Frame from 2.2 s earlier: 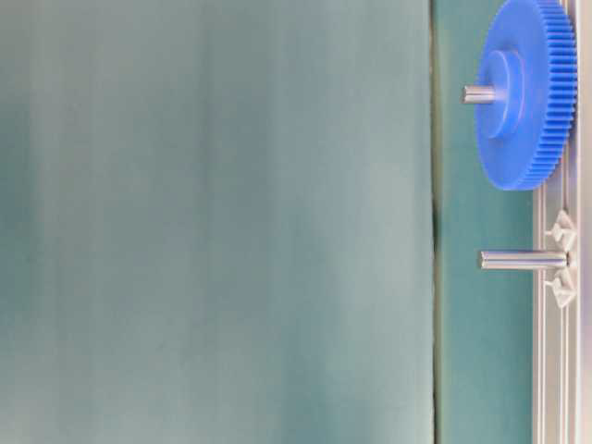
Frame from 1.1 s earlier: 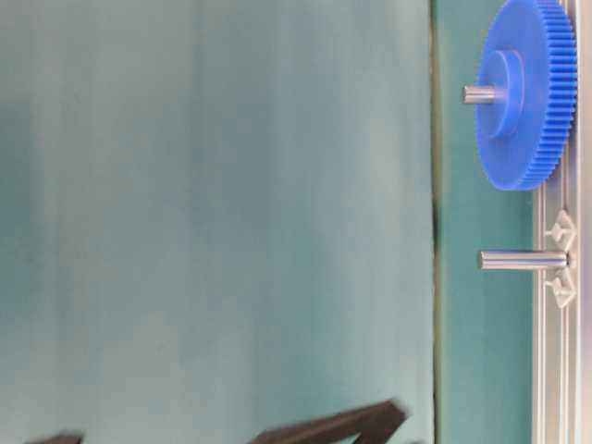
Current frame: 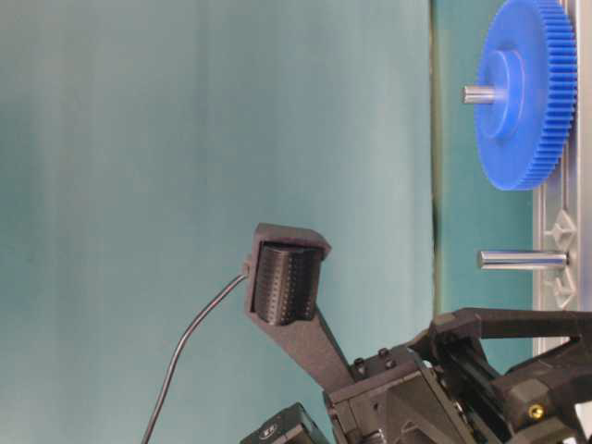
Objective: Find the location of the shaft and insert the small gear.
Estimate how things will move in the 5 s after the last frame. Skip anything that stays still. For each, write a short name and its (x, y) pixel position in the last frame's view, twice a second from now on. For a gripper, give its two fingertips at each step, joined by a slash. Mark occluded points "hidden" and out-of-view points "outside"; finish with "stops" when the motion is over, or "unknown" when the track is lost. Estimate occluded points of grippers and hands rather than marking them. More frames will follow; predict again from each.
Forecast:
small blue gear: hidden hidden hidden hidden (511, 301) (428, 276) (425, 267) (451, 263) (477, 260) stops
robot's left gripper: outside outside outside outside (471, 250)/(525, 275) (344, 221)/(376, 231) (338, 232)/(369, 244) (410, 220)/(451, 229) (413, 219)/(452, 225) (412, 222)/(451, 227) (407, 226)/(454, 226)

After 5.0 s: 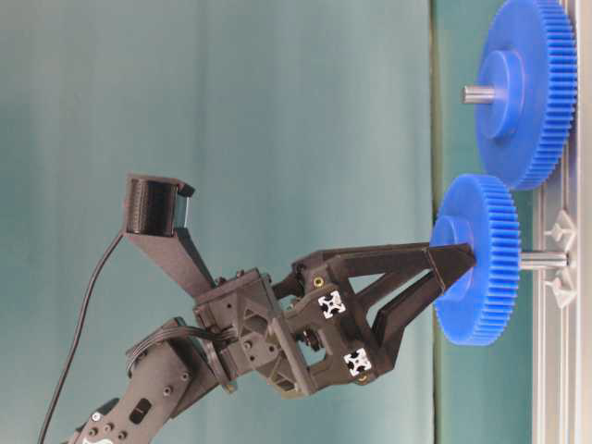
small blue gear: (476, 260) (474, 260) (474, 260) (475, 260) (477, 260) (478, 260) (476, 260) (476, 258) (475, 260) (512, 260) (545, 260)
robot's left gripper: (408, 226)/(455, 226) (333, 215)/(366, 211) (312, 221)/(319, 220) (419, 221)/(422, 220) (392, 223)/(394, 222) (422, 218)/(424, 218) (355, 221)/(357, 221) (410, 219)/(413, 219) (418, 231)/(420, 231) (385, 194)/(387, 193) (338, 196)/(340, 196)

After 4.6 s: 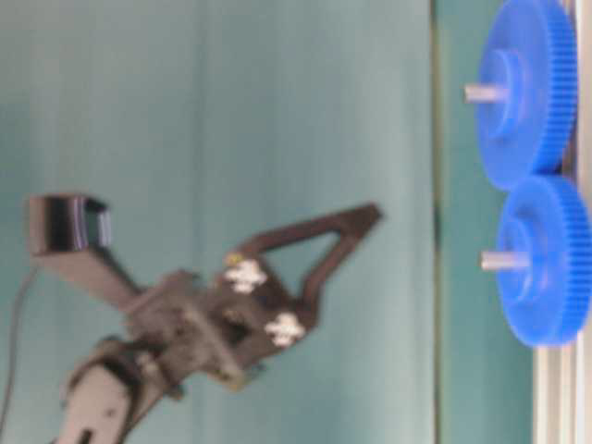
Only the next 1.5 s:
robot's left gripper: (358, 187)/(359, 186) (322, 198)/(324, 197) (269, 238)/(270, 238) (256, 276)/(257, 277)

